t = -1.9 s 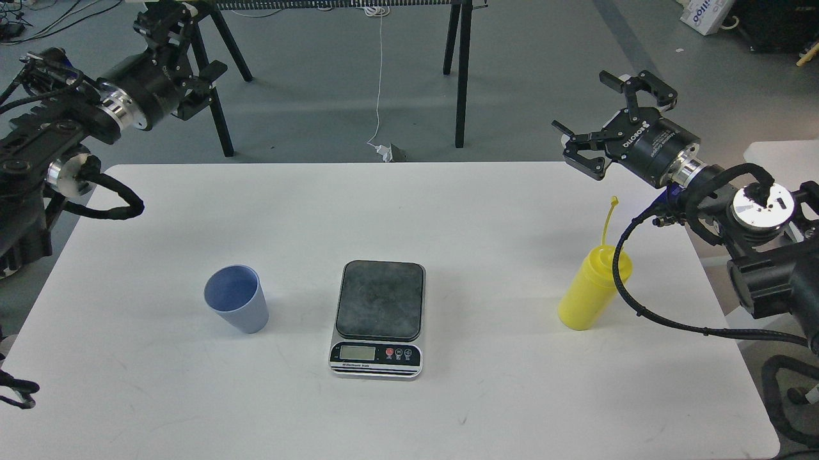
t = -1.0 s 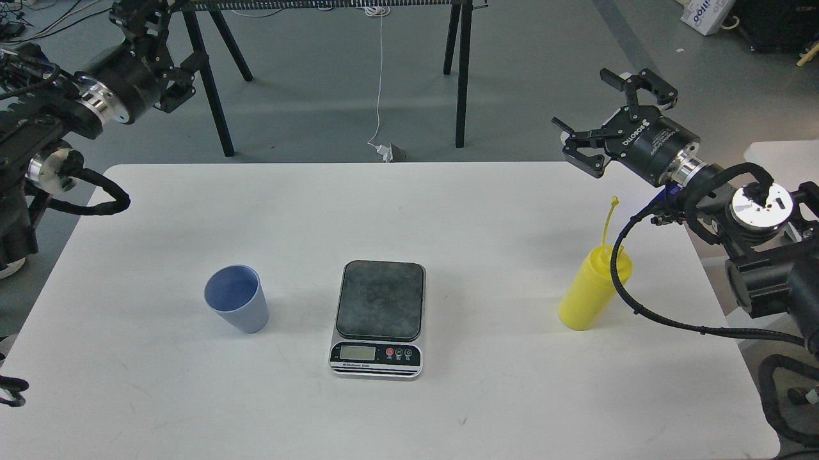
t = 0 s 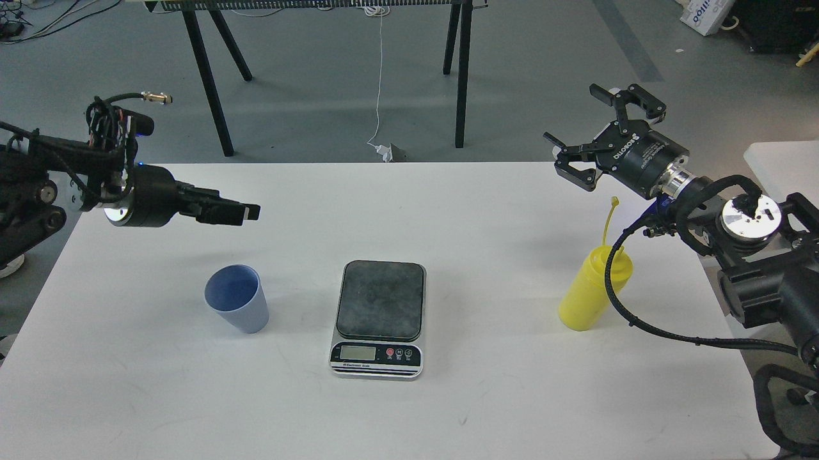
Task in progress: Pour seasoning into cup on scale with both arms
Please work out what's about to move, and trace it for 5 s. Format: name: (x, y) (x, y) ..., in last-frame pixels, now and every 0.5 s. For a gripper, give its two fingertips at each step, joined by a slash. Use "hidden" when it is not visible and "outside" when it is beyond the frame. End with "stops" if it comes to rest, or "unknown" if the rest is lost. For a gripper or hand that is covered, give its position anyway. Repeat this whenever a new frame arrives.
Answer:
blue plastic cup: (237, 299) (237, 299) (237, 299) (237, 299) (238, 287) (239, 271) (313, 245) (368, 267) (371, 282) (364, 278) (363, 277)
robot's left gripper: (259, 209)/(221, 194) (248, 273)/(212, 255) (244, 292)/(210, 276) (243, 295)/(220, 284) (238, 293)/(233, 291) (228, 290)/(228, 290) (296, 202)/(295, 202) (367, 250)/(366, 249) (357, 270)/(356, 269) (349, 267)/(348, 266) (356, 265)/(349, 258)
robot's right gripper: (593, 88)/(550, 131) (594, 90)/(550, 133) (595, 95)/(552, 137) (597, 98)/(554, 140) (597, 103)/(555, 145) (598, 104)/(555, 146) (600, 102)/(557, 144) (607, 92)/(563, 133) (607, 94)/(563, 135) stops

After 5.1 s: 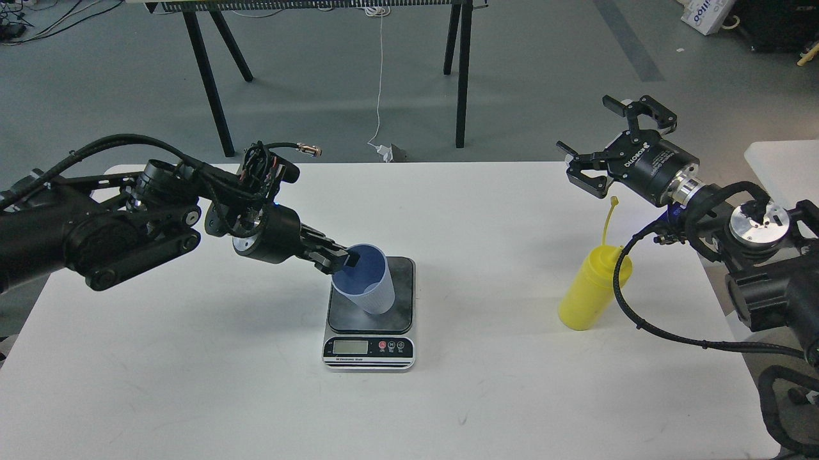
yellow squeeze bottle: (594, 286) (594, 286) (594, 286) (594, 286) (594, 286) (594, 286) (594, 284) (594, 281) (586, 279) (543, 128) (416, 137)
robot's left gripper: (363, 270)/(344, 254) (370, 268)/(346, 250) (338, 123)/(305, 129) (266, 68)/(248, 104) (285, 101)/(267, 135) (281, 107)/(263, 140) (276, 113)/(258, 146) (269, 117)/(251, 150) (263, 119)/(245, 153) (265, 118)/(247, 152) (253, 128)/(236, 162)
robot's right gripper: (606, 99)/(563, 140) (604, 99)/(561, 140) (609, 77)/(565, 123) (804, 87)/(737, 117) (747, 252)/(696, 274) (646, 299)/(605, 326) (630, 276)/(590, 304) (599, 271)/(561, 298) (571, 282)/(571, 282) (530, 121)/(529, 122) (408, 115)/(408, 116)

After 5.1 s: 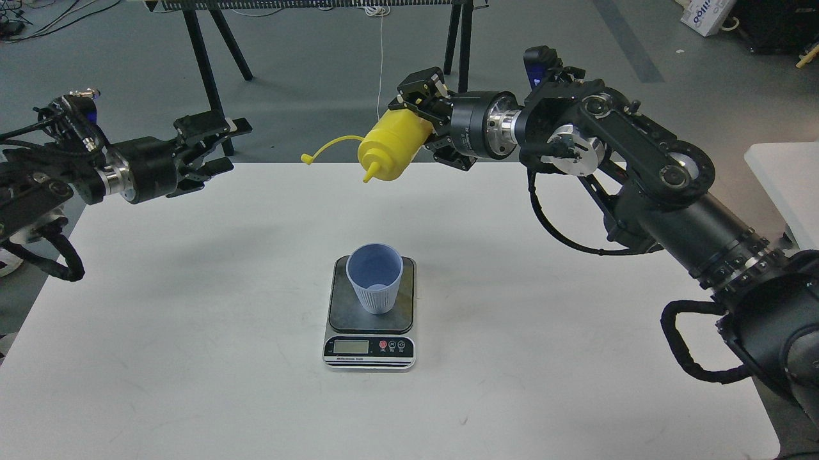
yellow squeeze bottle: (397, 139) (389, 143) (383, 155) (385, 167) (401, 151) (520, 69) (621, 36) (636, 197) (592, 257) (571, 265) (569, 270)
robot's left gripper: (250, 129)/(233, 163) (232, 133)/(217, 169) (231, 136)/(216, 171) (232, 138)/(217, 174) (232, 138)/(217, 174) (231, 139)/(215, 175) (228, 140)/(212, 175) (234, 142)/(217, 177) stops
robot's right gripper: (400, 115)/(400, 117) (395, 118)/(396, 119) (374, 142)/(375, 142) (378, 151)/(379, 151) (382, 134)/(384, 134) (431, 13)/(431, 15) (625, 14)/(623, 15) (620, 207)/(618, 208) (585, 254)/(579, 258) (565, 260)/(550, 271) (571, 265)/(544, 287)

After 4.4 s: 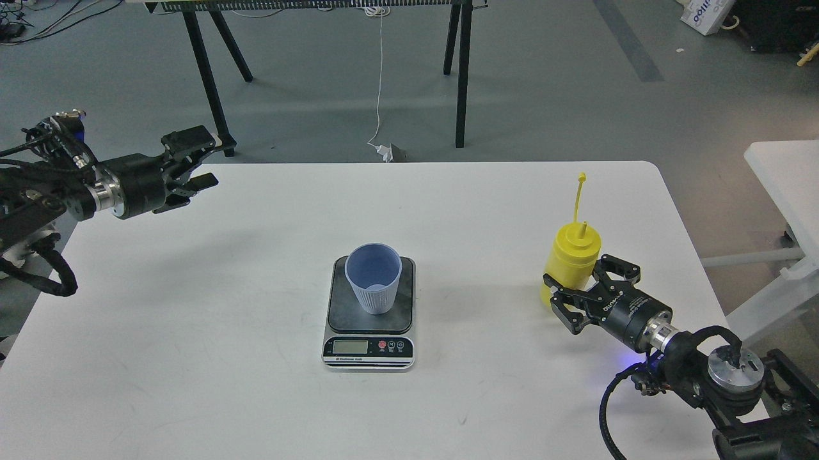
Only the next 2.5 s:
robot's left gripper: (233, 144)/(217, 179) (234, 144)/(217, 178) (235, 143)/(218, 178) (233, 143)/(216, 178) (229, 133)/(217, 171) (202, 100)/(202, 145)
robot's right gripper: (565, 259)/(551, 270) (570, 266)/(545, 286) (580, 260)/(542, 292) (602, 267)/(563, 303) (677, 181)/(627, 226) (645, 86)/(593, 128)

